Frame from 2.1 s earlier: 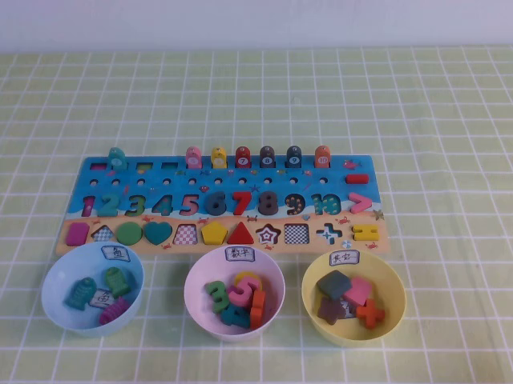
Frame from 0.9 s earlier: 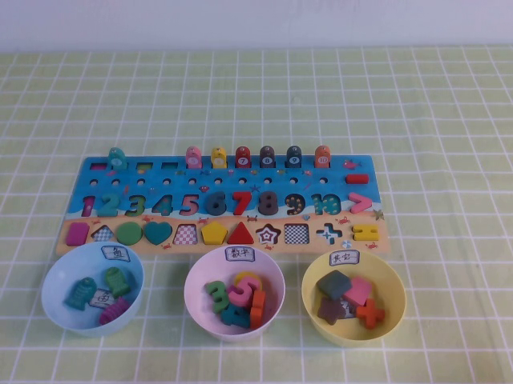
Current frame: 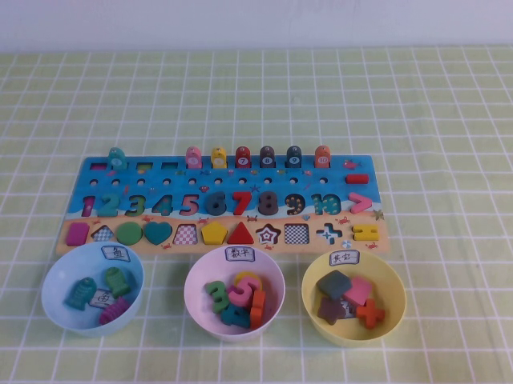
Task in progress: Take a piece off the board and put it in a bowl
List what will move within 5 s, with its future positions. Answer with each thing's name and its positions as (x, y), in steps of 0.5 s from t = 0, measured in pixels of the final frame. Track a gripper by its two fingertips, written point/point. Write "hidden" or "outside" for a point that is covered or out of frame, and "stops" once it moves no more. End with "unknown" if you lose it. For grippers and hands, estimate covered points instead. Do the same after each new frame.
pink greater-than piece: (361, 202) (361, 202) (361, 202) (361, 202) (361, 202) (361, 202) (361, 202) (361, 202) (361, 201) (356, 190) (350, 158)
robot's right gripper: outside outside outside (495, 180)/(495, 180) (390, 179)/(390, 179) (359, 196)/(370, 189) (353, 207)/(382, 195) (346, 209)/(373, 201) (350, 208)/(369, 202) (341, 190)/(360, 185) (336, 168)/(356, 163)

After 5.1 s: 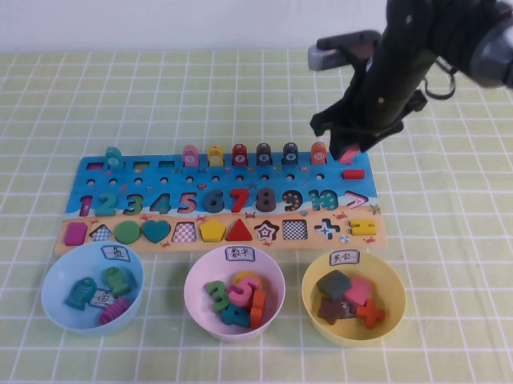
pink greater-than piece: (349, 151) (364, 218) (371, 277) (369, 286) (366, 282) (361, 276) (359, 279) (359, 283) (358, 309) (356, 326) (355, 326)
robot's right gripper: (337, 153)/(357, 148) (359, 221)/(382, 213) (360, 283)/(382, 272) (358, 290)/(379, 279) (357, 288)/(378, 278) (350, 278)/(370, 267) (349, 281)/(369, 270) (349, 288)/(368, 276) (341, 289)/(372, 271) (351, 247)/(355, 245) (431, 217)/(431, 217)

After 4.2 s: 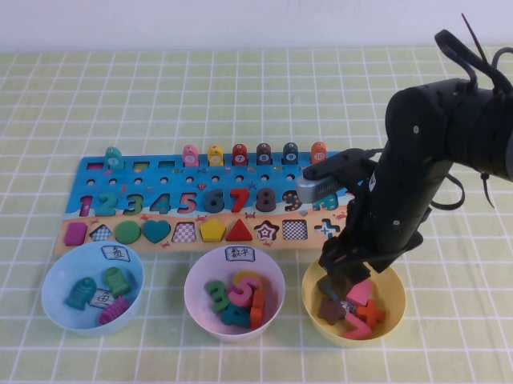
robot's right gripper: (340, 289)/(372, 269) (365, 196)/(366, 196) (476, 228)/(476, 228) outside outside outside outside outside outside outside outside

